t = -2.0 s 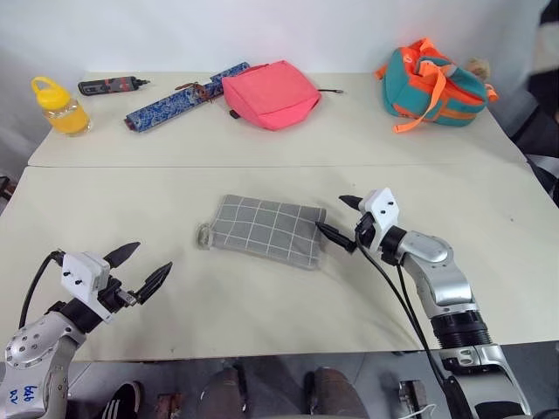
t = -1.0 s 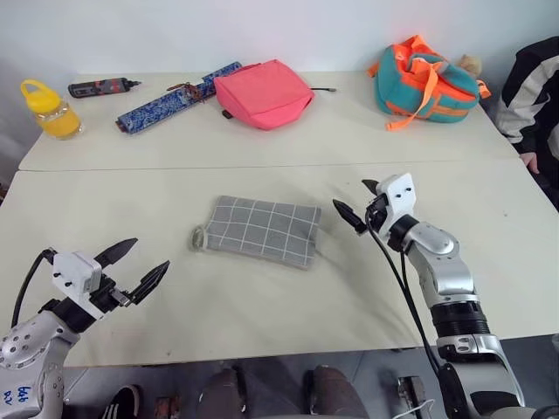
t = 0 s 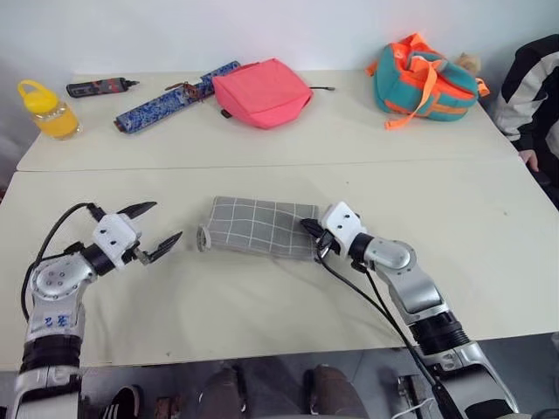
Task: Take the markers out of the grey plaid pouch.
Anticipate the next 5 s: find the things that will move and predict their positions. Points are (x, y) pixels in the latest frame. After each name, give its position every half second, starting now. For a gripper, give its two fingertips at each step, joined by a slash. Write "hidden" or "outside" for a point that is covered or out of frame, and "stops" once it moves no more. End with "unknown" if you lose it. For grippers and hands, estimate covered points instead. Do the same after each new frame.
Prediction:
grey plaid pouch: (262, 229) (265, 229) (269, 227) (273, 223) (278, 219) (274, 216) (276, 216) (277, 223) (274, 219) (281, 211) (279, 211)
left gripper: (157, 203)/(183, 231) (218, 203)/(220, 247) (233, 215)/(229, 230) (235, 214)/(231, 226) (236, 211)/(232, 225) (235, 209)/(237, 223) (227, 196)/(247, 230) (230, 198)/(246, 235) (229, 198)/(246, 235) (197, 192)/(220, 230) (216, 200)/(236, 238)
right gripper: (300, 222)/(304, 225) (305, 223)/(308, 227) (307, 227)/(310, 230) (302, 234)/(305, 219) (296, 244)/(298, 207) (297, 230)/(295, 203) (299, 229)/(298, 203) (301, 244)/(307, 204) (311, 234)/(307, 225) (322, 216)/(321, 207) (319, 213)/(319, 204)

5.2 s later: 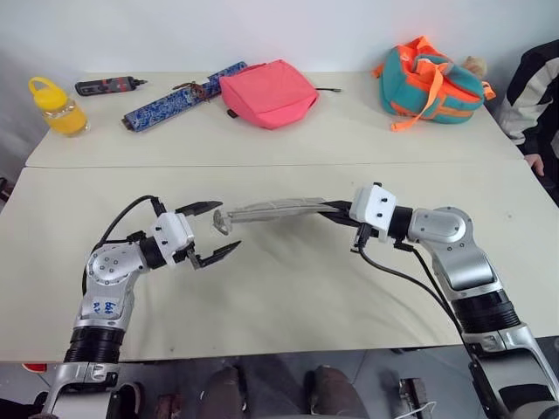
grey plaid pouch: (279, 210) (279, 213) (275, 202) (276, 192) (293, 201) (300, 203) (291, 211) (281, 219) (262, 225) (264, 230) (265, 229)
left gripper: (224, 203)/(242, 241) (228, 214)/(238, 233) (228, 209)/(231, 214) (233, 198)/(234, 204) (254, 215)/(251, 222) (262, 218)/(259, 224) (249, 219)/(247, 225) (236, 219)/(235, 226) (208, 226)/(209, 232) (209, 232)/(213, 238) (211, 231)/(217, 236)
right gripper: (318, 212)/(318, 203) (317, 213)/(317, 205) (309, 207)/(315, 189) (285, 221)/(300, 193) (261, 249)/(275, 233) (255, 237)/(265, 230) (274, 236)/(283, 230) (293, 235)/(301, 230) (332, 230)/(337, 224) (344, 234)/(345, 220) (349, 216)/(351, 199)

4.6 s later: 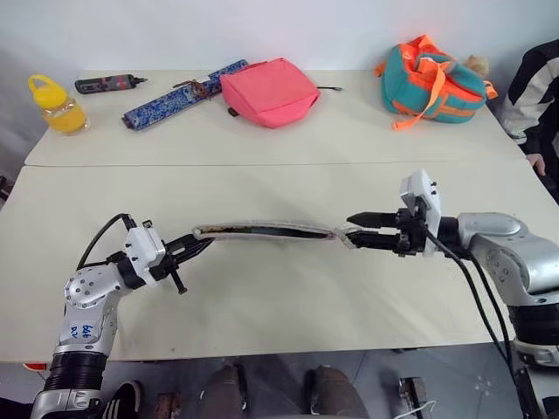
grey plaid pouch: (265, 231) (265, 229) (281, 229) (290, 228) (291, 227) (292, 225) (298, 224) (306, 222) (310, 223) (314, 225) (317, 228)
left gripper: (210, 233)/(215, 238) (211, 230)/(218, 235) (227, 232)/(232, 236) (235, 233)/(240, 237) (237, 234)/(242, 239) (239, 235)/(244, 241) (246, 237)/(251, 243) (258, 238)/(261, 246) (265, 241)/(267, 248) (271, 244)/(274, 251) (277, 248)/(281, 254)
right gripper: (345, 236)/(346, 219) (349, 211)/(353, 194) (299, 226)/(302, 217) (283, 232)/(285, 227) (271, 232)/(274, 227) (259, 231)/(262, 228) (268, 233)/(271, 225) (289, 233)/(293, 216) (298, 233)/(302, 213) (301, 236)/(303, 218) (304, 238)/(304, 224)

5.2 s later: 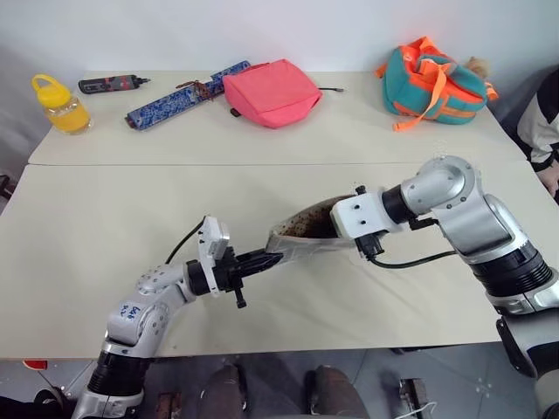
grey plaid pouch: (319, 229) (313, 222) (303, 211) (289, 201) (279, 199) (283, 200) (288, 204) (296, 215) (304, 227) (306, 233) (306, 233)
green highlighter marker: hidden hidden hidden (314, 172) (366, 165) (375, 202) (371, 203) hidden hidden hidden hidden
left gripper: (279, 250)/(284, 255) (272, 241)/(277, 246) (261, 229)/(266, 234) (245, 217)/(250, 222) (235, 220)/(240, 225) (238, 222)/(243, 226) (244, 226)/(249, 230) (255, 235)/(260, 240) (267, 245)/(271, 249) (269, 249)/(273, 254) (269, 250)/(273, 255)
right gripper: (306, 239)/(304, 226) (300, 231)/(298, 219) (295, 216)/(295, 203) (308, 179)/(309, 166) (359, 172)/(362, 160) (362, 182)/(369, 164) (340, 160)/(351, 130) (316, 195)/(321, 174) (291, 230)/(291, 218) (284, 242)/(283, 231) (282, 246)/(281, 233)

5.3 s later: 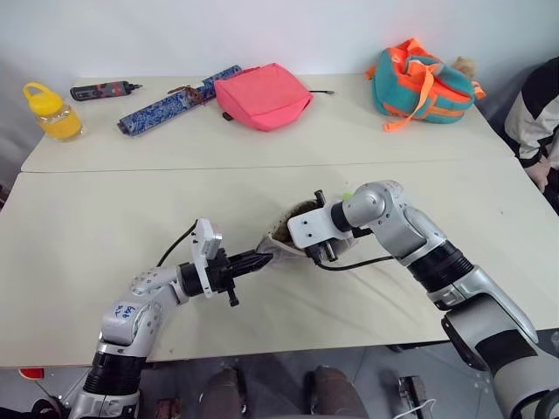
grey plaid pouch: (306, 234) (299, 225) (291, 214) (283, 203) (292, 209) (293, 213) (297, 220) (297, 227) (298, 227) (292, 218) (290, 215)
left gripper: (269, 251)/(273, 255) (262, 243)/(267, 247) (255, 235)/(260, 239) (249, 228)/(254, 232) (253, 232)/(258, 237) (256, 235)/(261, 239) (260, 239)/(266, 244) (265, 244)/(269, 248) (266, 244)/(270, 248) (255, 234)/(259, 239) (252, 235)/(257, 239)
right gripper: (281, 248)/(279, 234) (286, 231)/(285, 219) (291, 211)/(291, 203) (302, 189)/(303, 182) (308, 207)/(302, 182) (302, 212)/(298, 188) (288, 230)/(284, 216) (278, 240)/(275, 226) (278, 241)/(276, 230) (279, 228)/(277, 221) (279, 226)/(276, 215)

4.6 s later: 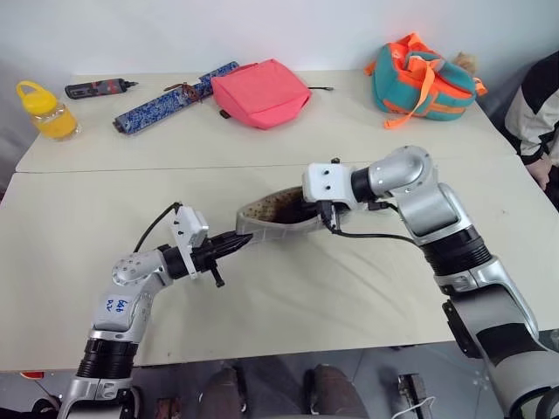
grey plaid pouch: (288, 214) (291, 216) (290, 222) (289, 221) (294, 238) (293, 241) (292, 239) (286, 225) (276, 205) (205, 173) (167, 193)
red-capped black marker: hidden hidden hidden hidden hidden hidden (290, 247) (274, 232) (240, 201) (272, 178) (323, 211)
left gripper: (249, 230)/(253, 234) (253, 236)/(258, 241) (252, 241)/(257, 246) (251, 242)/(255, 246) (253, 252)/(257, 258) (252, 252)/(257, 257) (251, 251)/(256, 257) (245, 238)/(250, 243) (239, 223)/(245, 228) (165, 185)/(167, 191) (138, 215)/(141, 223)
right gripper: (279, 222)/(278, 215) (279, 227)/(276, 215) (276, 235)/(273, 221) (275, 234)/(272, 217) (277, 252)/(273, 235) (274, 252)/(271, 240) (274, 251)/(273, 242) (267, 238)/(268, 228) (242, 209)/(245, 195) (271, 186)/(276, 172) (320, 215)/(321, 207)

